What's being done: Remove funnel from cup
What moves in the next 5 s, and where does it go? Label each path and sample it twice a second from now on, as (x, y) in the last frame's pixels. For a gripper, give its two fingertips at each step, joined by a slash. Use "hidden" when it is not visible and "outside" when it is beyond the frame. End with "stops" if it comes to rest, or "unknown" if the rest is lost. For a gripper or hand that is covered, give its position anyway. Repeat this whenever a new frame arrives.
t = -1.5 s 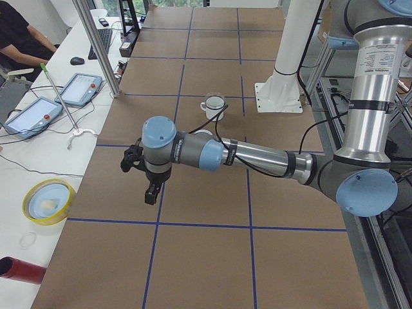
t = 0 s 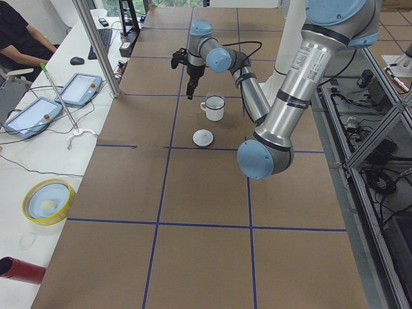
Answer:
clear glass funnel: (214, 101) (214, 101) (214, 101) (214, 101) (214, 101) (214, 101) (215, 98) (218, 93) (206, 91) (189, 89) (172, 88)
robot's left gripper: (192, 96)/(197, 85) (203, 92)/(208, 81) (215, 94)/(217, 84) (215, 97)/(216, 88) (215, 99)/(216, 91) (215, 99)/(215, 95) (215, 95)/(215, 95) (218, 89)/(218, 88) (211, 78)/(211, 78) (187, 74)/(186, 74) (161, 82)/(161, 81)

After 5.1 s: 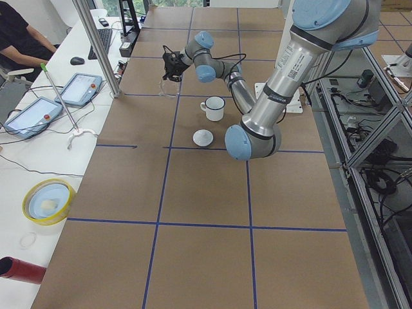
clear glass funnel: (169, 88) (164, 101) (158, 114) (159, 115) stops
robot's left gripper: (158, 83)/(158, 83) (149, 100)/(149, 99) (154, 107)/(153, 106) (157, 109)/(157, 109) (161, 113)/(155, 101) (169, 111)/(163, 96) (181, 111)/(177, 96) (190, 120)/(190, 106) (194, 133)/(194, 120) (195, 137)/(196, 125) (199, 139)/(200, 128)

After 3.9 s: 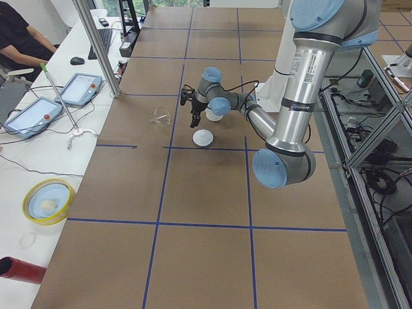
white round lid: (203, 138) (203, 138) (203, 138) (203, 138) (203, 138) (203, 138) (203, 138) (203, 138) (204, 134) (205, 129) (208, 120)
robot's left gripper: (193, 131)/(194, 119) (195, 137)/(196, 125) (199, 139)/(200, 128) (201, 139)/(202, 130) (202, 140)/(202, 132) (203, 139)/(204, 130) (203, 138)/(204, 131) (203, 138)/(204, 131) (203, 137)/(203, 133) (203, 133)/(203, 128) (210, 116)/(210, 111)

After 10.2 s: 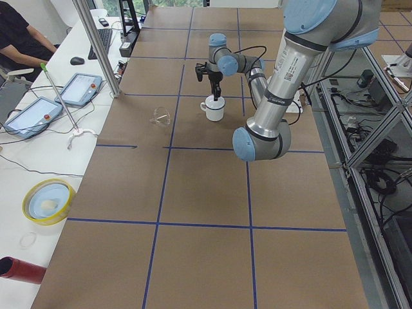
robot's left gripper: (216, 100)/(214, 96) (216, 101)/(213, 91) (207, 98)/(207, 86) (180, 106)/(185, 94) (160, 143)/(168, 128) (157, 193)/(167, 175) (165, 226)/(175, 204) (172, 232)/(180, 209) (178, 233)/(184, 210) stops

